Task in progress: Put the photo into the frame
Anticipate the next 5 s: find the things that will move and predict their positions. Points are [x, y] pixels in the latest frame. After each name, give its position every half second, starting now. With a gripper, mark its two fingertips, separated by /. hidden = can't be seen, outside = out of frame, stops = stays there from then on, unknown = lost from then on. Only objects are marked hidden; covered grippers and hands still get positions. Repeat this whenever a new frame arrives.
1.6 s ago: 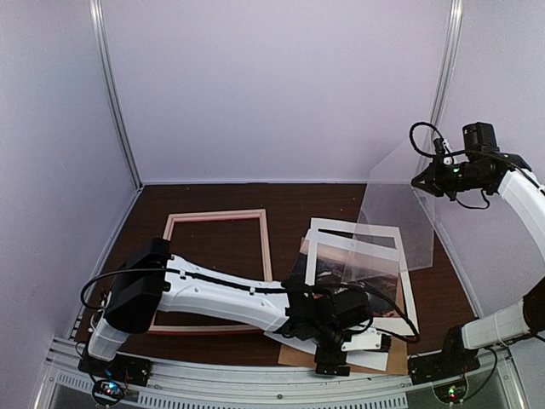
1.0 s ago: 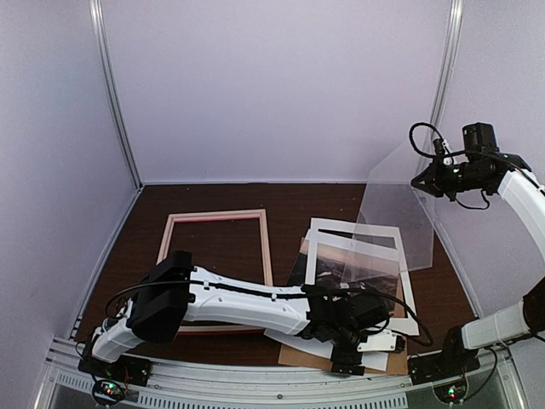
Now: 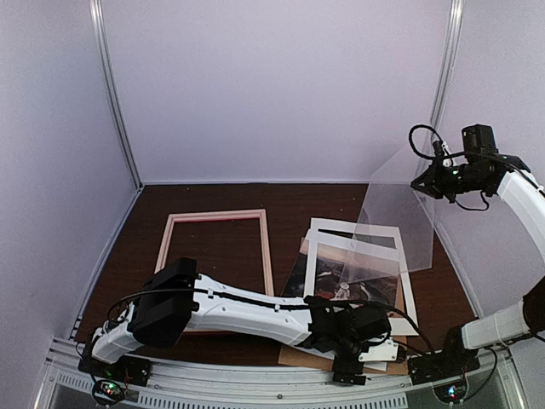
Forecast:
clear plastic sheet: [393, 218] [392, 220] [392, 221] [391, 222] [391, 223] [390, 223] [390, 224] [389, 224] [388, 224] [387, 227] [378, 229]
robot's left gripper: [367, 342]/[361, 379] [367, 342]/[364, 377] [366, 341]/[365, 375] [368, 337]/[369, 369] [367, 335]/[368, 368] [367, 335]/[369, 367] [368, 333]/[369, 367] [344, 285]/[350, 318] [332, 283]/[339, 318] [284, 293]/[301, 326] [224, 278]/[250, 301]
robot's right gripper: [412, 185]/[412, 185] [411, 187]/[412, 187] [411, 187]/[412, 188] [411, 189]/[411, 189] [410, 188]/[411, 188] [410, 188]/[411, 189] [410, 190]/[410, 190] [410, 189]/[410, 190] [409, 188]/[410, 189] [409, 193]/[410, 193] [396, 189]/[396, 189]

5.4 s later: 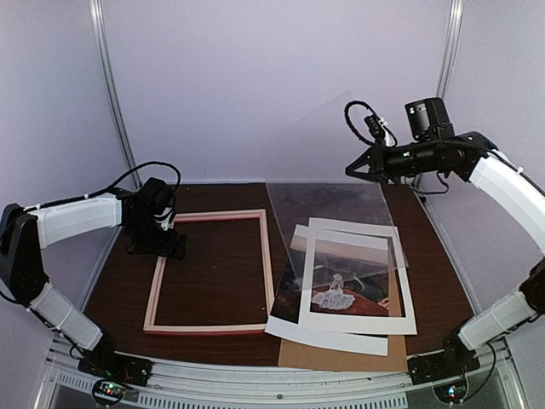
clear plastic sheet: [331, 200] [277, 203] [268, 202] [256, 203] [235, 209] [196, 224] [196, 264] [205, 279] stops
wooden picture frame: [214, 269] [214, 269] [213, 277] [212, 284] stops
robot's left gripper: [155, 253]/[185, 256] [157, 255]/[176, 256] [158, 261]/[166, 262] [153, 268]/[163, 270] [133, 248]/[163, 249] [91, 219]/[121, 210] [91, 221]/[122, 211] [113, 232]/[142, 225] [127, 244]/[156, 238] [132, 247]/[161, 242] [145, 263]/[163, 260]
robot's right gripper: [346, 172]/[347, 172] [288, 172]/[288, 172] [280, 174]/[281, 174] [266, 170]/[266, 170] [240, 177]/[240, 177] [200, 178]/[200, 178] [218, 239]/[218, 239] [238, 266]/[239, 266] [241, 263]/[242, 264] [241, 264]/[241, 264] [240, 259]/[240, 260]

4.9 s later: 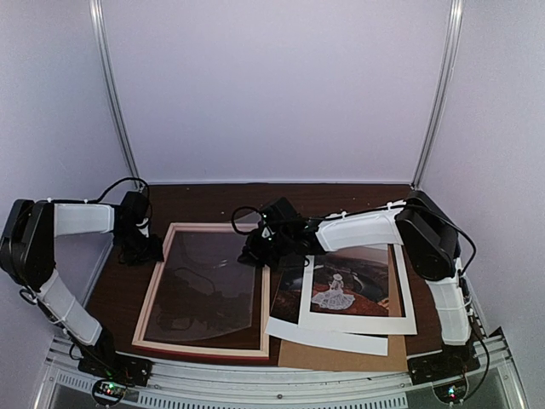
clear plastic sheet: [207, 279] [209, 277] [214, 271] [212, 262] [207, 252] [194, 238] [190, 250] [203, 268] [209, 273] stops
wooden picture frame: [210, 286] [210, 286] [213, 275] stops
robot's left gripper: [144, 263]/[163, 259] [157, 263]/[165, 262] [160, 258]/[166, 257] [155, 256]/[167, 253] [134, 233]/[159, 225] [109, 225]/[136, 212] [89, 225]/[117, 209] [105, 236]/[133, 221] [115, 242]/[142, 229] stops
robot's right gripper: [240, 260]/[240, 260] [243, 257]/[243, 257] [244, 248]/[245, 249] [238, 236]/[238, 236] [229, 223]/[229, 223] [199, 192]/[199, 192] [200, 214]/[201, 214] [232, 250]/[233, 250] [237, 252]/[237, 252] [240, 252]/[240, 253] [237, 248]/[237, 248]

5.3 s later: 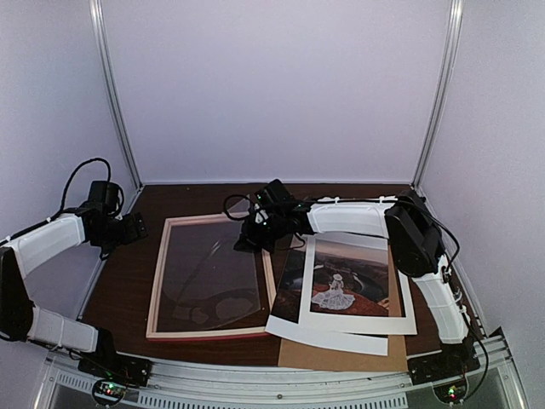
robot's left gripper: [118, 242]/[145, 230] [119, 243]/[146, 231] [119, 243]/[146, 231] [119, 243]/[146, 231] [122, 244]/[149, 233] [123, 243]/[151, 232] [135, 249]/[162, 240] [139, 258]/[163, 252] [145, 262]/[162, 259] [149, 264]/[163, 261] [150, 262]/[163, 260]
robot's right gripper: [236, 247]/[237, 247] [237, 247]/[237, 247] [236, 243]/[236, 243] [236, 242]/[236, 243] [235, 242]/[237, 243] [231, 240]/[240, 245] [232, 244]/[250, 253] [233, 246]/[254, 255] stops

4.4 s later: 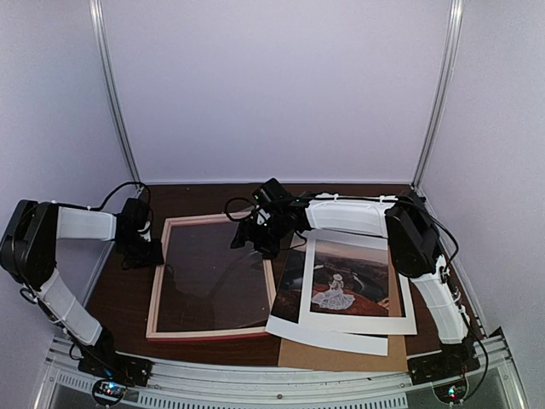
robot's left gripper: [149, 264]/[163, 261] [150, 262]/[163, 260] [150, 261]/[162, 259] [147, 259]/[159, 259] [146, 258]/[158, 258] [142, 258]/[154, 257] [145, 257]/[161, 255] [143, 254]/[165, 250] stops
robot's right gripper: [233, 246]/[254, 255] [233, 247]/[254, 256] [234, 248]/[255, 256] [238, 252]/[259, 260] [239, 252]/[260, 259] [250, 253]/[273, 258] [251, 255]/[272, 258] [248, 252]/[267, 254] [252, 254]/[265, 254] [255, 257]/[262, 258] [260, 262]/[265, 263]

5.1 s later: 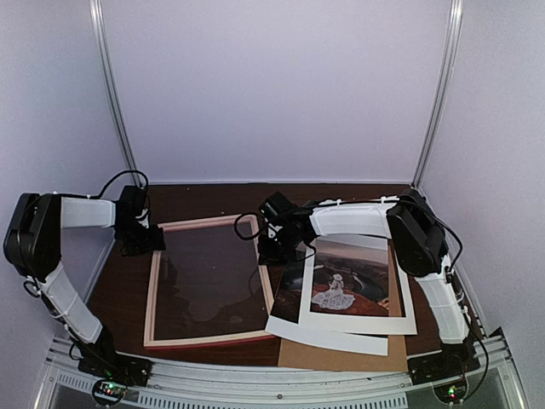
robot's right gripper: [259, 263]/[266, 264] [248, 262]/[261, 263] [246, 238]/[261, 238] [251, 233]/[264, 232] [253, 235]/[265, 234] [253, 236]/[266, 235] [251, 241]/[265, 239] [253, 241]/[266, 240] [254, 243]/[265, 242] [257, 249]/[270, 247] [257, 257]/[271, 254]

